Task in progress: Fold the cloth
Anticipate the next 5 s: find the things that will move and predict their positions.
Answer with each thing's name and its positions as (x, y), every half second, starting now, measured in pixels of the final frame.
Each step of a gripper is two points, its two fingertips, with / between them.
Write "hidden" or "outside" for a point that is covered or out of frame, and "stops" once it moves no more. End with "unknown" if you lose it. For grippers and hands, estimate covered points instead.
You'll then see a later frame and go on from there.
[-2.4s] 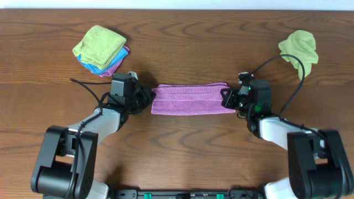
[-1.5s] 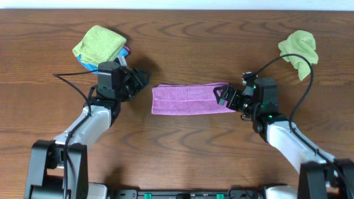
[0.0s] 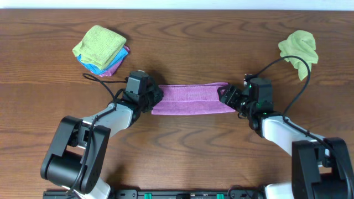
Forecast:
robot's right gripper: (218, 89)/(231, 97) (217, 88)/(227, 94) (216, 86)/(223, 91) (216, 86)/(223, 90) (212, 82)/(218, 85) (210, 75)/(215, 77) (213, 83)/(218, 86) (216, 85)/(221, 88) (218, 92)/(222, 94) (220, 100)/(225, 102) (222, 93)/(236, 97)

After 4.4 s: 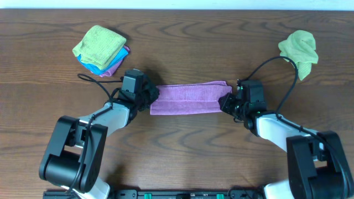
purple cloth: (191, 99) (191, 99) (191, 99) (190, 98) (188, 96) (186, 93) (178, 91) (174, 94) (169, 96) stops
robot's left gripper: (158, 92)/(158, 91) (158, 92)/(159, 91) (160, 93)/(160, 92) (160, 95)/(160, 95) (160, 95)/(160, 94) (160, 95)/(160, 95) (160, 95)/(160, 95) (159, 91)/(160, 91) (145, 84)/(145, 84) stops
robot's right gripper: (220, 100)/(223, 102) (221, 90)/(235, 93) (220, 98)/(234, 102) (220, 95)/(229, 98) (219, 93)/(219, 93) (215, 80)/(215, 80) (188, 74)/(188, 74) (172, 86)/(172, 86) (165, 95)/(165, 95) (160, 93)/(160, 93) (145, 100)/(154, 95)

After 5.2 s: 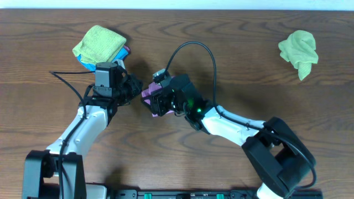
purple cloth: (166, 96) (167, 96) (168, 96) (168, 96) (159, 81) (144, 56) (129, 32) (115, 26) (102, 32) (102, 43) (101, 44)
robot's left gripper: (142, 83)/(142, 83) (136, 86)/(148, 78) (138, 100)/(152, 87) (146, 111)/(159, 96) (159, 108)/(167, 98) (167, 83)/(167, 83) (135, 31)/(136, 31) (108, 23)/(109, 23) (99, 33)/(99, 33) (103, 56)/(104, 55) (93, 67)/(107, 54)
robot's right gripper: (141, 99)/(150, 94) (165, 85)/(178, 82) (200, 89)/(224, 87) (231, 116)/(256, 115) (232, 130)/(256, 130) stops

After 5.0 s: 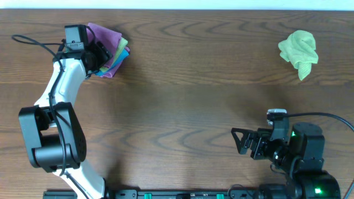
robot's left gripper: (93, 67)/(107, 54) (73, 61)/(92, 45) (67, 64)/(89, 48) (71, 82)/(94, 66) (65, 130)/(96, 119) (70, 139)/(100, 130) (79, 143)/(107, 136) (89, 144)/(115, 141) (99, 142)/(125, 145) (100, 142)/(126, 146) (94, 144)/(120, 144)

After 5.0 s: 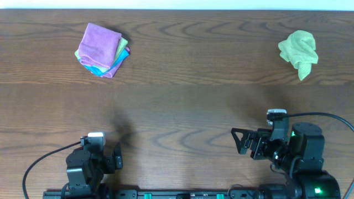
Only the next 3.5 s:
robot's right gripper: (232, 130)/(256, 131) (232, 130)/(256, 131) (235, 130)/(259, 130) (246, 135)/(275, 135) (248, 139)/(276, 140) stops

